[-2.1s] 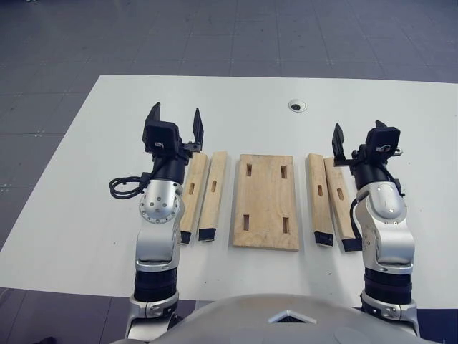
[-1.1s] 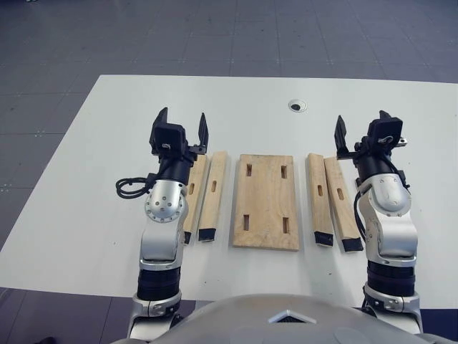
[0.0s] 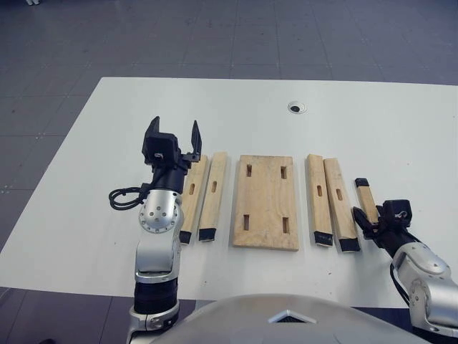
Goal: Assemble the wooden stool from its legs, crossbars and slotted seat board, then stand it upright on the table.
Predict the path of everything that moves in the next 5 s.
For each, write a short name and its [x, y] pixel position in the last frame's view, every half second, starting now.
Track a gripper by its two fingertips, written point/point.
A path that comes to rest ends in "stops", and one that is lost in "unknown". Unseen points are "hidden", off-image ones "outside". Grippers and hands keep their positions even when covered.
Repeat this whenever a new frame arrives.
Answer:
short wooden crossbar with black tape: [369, 203] [370, 172] [321, 123] [277, 101] [266, 107] [261, 113] [253, 108] [200, 133] [168, 159] [180, 169] [184, 167]
left gripper: [157, 116]/[195, 120] [154, 106]/[193, 109] [224, 104]/[244, 102] [272, 105]/[278, 99] [268, 102]/[273, 97] [260, 99]/[265, 95] [252, 96]/[257, 92] [198, 121]/[205, 119] [164, 147]/[173, 147] [174, 157]/[183, 157] [178, 155]/[187, 155]
right gripper: [354, 207]/[378, 206] [361, 176]/[379, 174] [318, 134]/[332, 127] [276, 118]/[290, 106] [266, 124]/[279, 110] [263, 130]/[277, 115] [267, 138]/[287, 120] [297, 144]/[319, 131] [318, 147]/[342, 139] stops

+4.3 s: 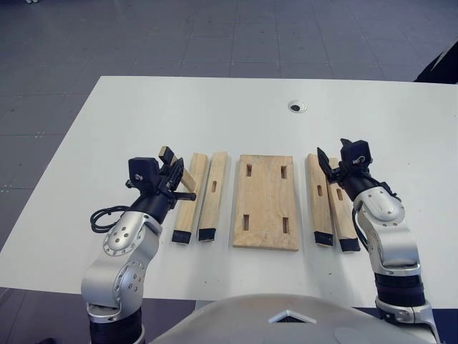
short wooden crossbar with black tape: [178, 169] [182, 168] [187, 167] [181, 176] [172, 179] [171, 179] [170, 178] [178, 179] [169, 178] stops
left gripper: [172, 158]/[182, 158] [177, 156]/[185, 156] [181, 154]/[189, 154] [178, 165]/[186, 166] [169, 168]/[177, 167] [164, 168]/[178, 166] [155, 168]/[180, 165] [170, 166]/[189, 176] [114, 91]/[142, 94] [137, 99]/[157, 95] [152, 117]/[171, 115]

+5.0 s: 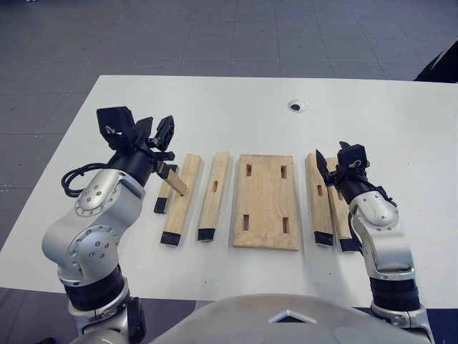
short wooden crossbar with black tape: [172, 178] [171, 179] [169, 180] [176, 178] [176, 177] [175, 175] [174, 174] [168, 136] [213, 39] [266, 27] [280, 32]
long slotted wooden stool leg: [182, 199] [182, 199] [182, 199] [184, 196] [185, 196] [184, 195] [184, 194] [184, 160] [250, 70] [307, 61] [323, 64]
left gripper: [152, 117]/[171, 115] [154, 121]/[173, 119] [151, 127]/[170, 125] [123, 68]/[148, 67] [114, 148]/[135, 154] [129, 187]/[148, 192] [148, 205]/[167, 207] [163, 190]/[182, 191] [217, 118]/[230, 118] [267, 114]/[275, 113] [277, 121]/[285, 120]
right gripper: [316, 150]/[340, 141] [316, 149]/[340, 141] [316, 150]/[340, 142] [316, 151]/[339, 142] [318, 153]/[341, 145] [319, 153]/[342, 145] [319, 153]/[343, 145] [322, 147]/[343, 142] [312, 126]/[322, 125] [297, 111]/[310, 97] [291, 96]/[305, 82]

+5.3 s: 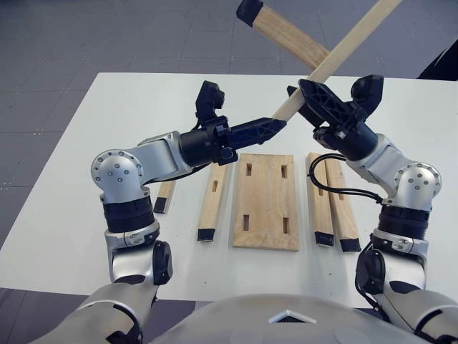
short wooden crossbar with black tape: [284, 34] [281, 31] [276, 58] [271, 96] [269, 113] [271, 112] [273, 111] [278, 119] [289, 127] [293, 140] [298, 152]
long slotted wooden stool leg: [329, 64] [325, 64] [321, 79] [316, 100] [315, 108] [318, 105] [320, 105] [324, 113] [334, 124] [333, 140] [338, 158]
slotted wooden seat board: [266, 202] [266, 202] [266, 202] [266, 202] [266, 202] [266, 202] [267, 205] [268, 210] stops
left gripper: [278, 124]/[287, 123] [277, 125]/[288, 124] [264, 140]/[274, 148] [247, 160]/[256, 180] [240, 175]/[248, 202] [243, 187]/[250, 215] [241, 190]/[247, 220] [237, 187]/[243, 216] stops
right gripper: [288, 88]/[299, 80] [286, 85]/[297, 79] [285, 105]/[293, 97] [284, 134]/[288, 123] [285, 147]/[287, 134] [287, 146]/[289, 133] [289, 145]/[291, 133] [293, 152]/[296, 139] [301, 160]/[306, 147] [302, 172]/[310, 158] [303, 184]/[312, 170]

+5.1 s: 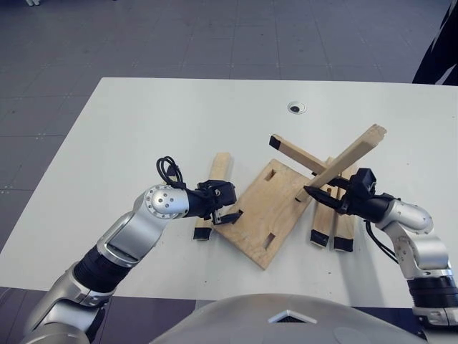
short wooden crossbar with black tape: [299, 156] [291, 146] [288, 145] [287, 144] [300, 142] [303, 137] [289, 126] [273, 116] [269, 115] stops
long slotted wooden stool leg: [340, 163] [331, 150] [328, 150] [326, 148] [339, 148] [341, 143] [327, 128] [309, 106] [305, 101] stops
slotted wooden seat board: [268, 213] [264, 207] [262, 206] [261, 203] [269, 199] [271, 193] [266, 185] [273, 179] stops
left gripper: [235, 187]/[241, 214] [235, 185]/[241, 212] [233, 183]/[240, 210] [231, 180]/[239, 206] [232, 174]/[246, 198] [232, 168]/[248, 191] [229, 165]/[243, 187] [240, 165]/[256, 187] [218, 145]/[241, 162] [188, 129]/[218, 140] [191, 131]/[221, 143]
right gripper: [303, 187]/[312, 173] [298, 176]/[305, 162] [295, 176]/[303, 161] [296, 175]/[306, 159] [313, 176]/[331, 155] [325, 183]/[345, 161] [308, 168]/[328, 148] [296, 152]/[317, 134] [359, 30]/[391, 27] [333, 0]/[364, 0] outside

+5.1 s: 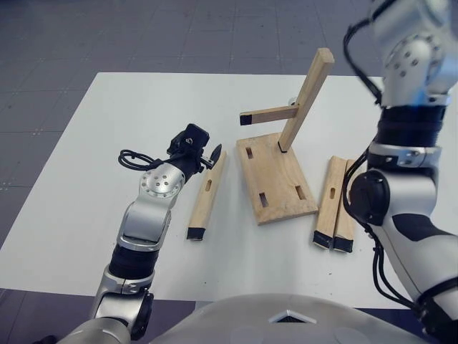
long slotted wooden stool leg: [329, 202] [329, 202] [329, 202] [329, 202] [328, 202] [328, 202] [328, 202] [324, 202] [318, 201] stops
long slotted wooden stool leg: [348, 206] [348, 206] [348, 206] [348, 205] [348, 204] [356, 200] [352, 198] [342, 194] [329, 190] [328, 188] [371, 142]
left gripper: [191, 132]/[221, 144] [184, 138]/[215, 149] [178, 144]/[210, 153] [173, 149]/[206, 157] [176, 150]/[209, 160] [179, 150]/[211, 159] [179, 150]/[211, 159] [179, 152]/[211, 161] [179, 154]/[210, 164] [177, 155]/[209, 165] [173, 143]/[207, 150]
right gripper: outside outside outside [365, 152]/[397, 150] [356, 216]/[384, 206] [374, 183]/[406, 178] [355, 205]/[383, 196] [340, 216]/[365, 208] [326, 225]/[348, 219] [327, 214]/[342, 218] [362, 174]/[381, 178]

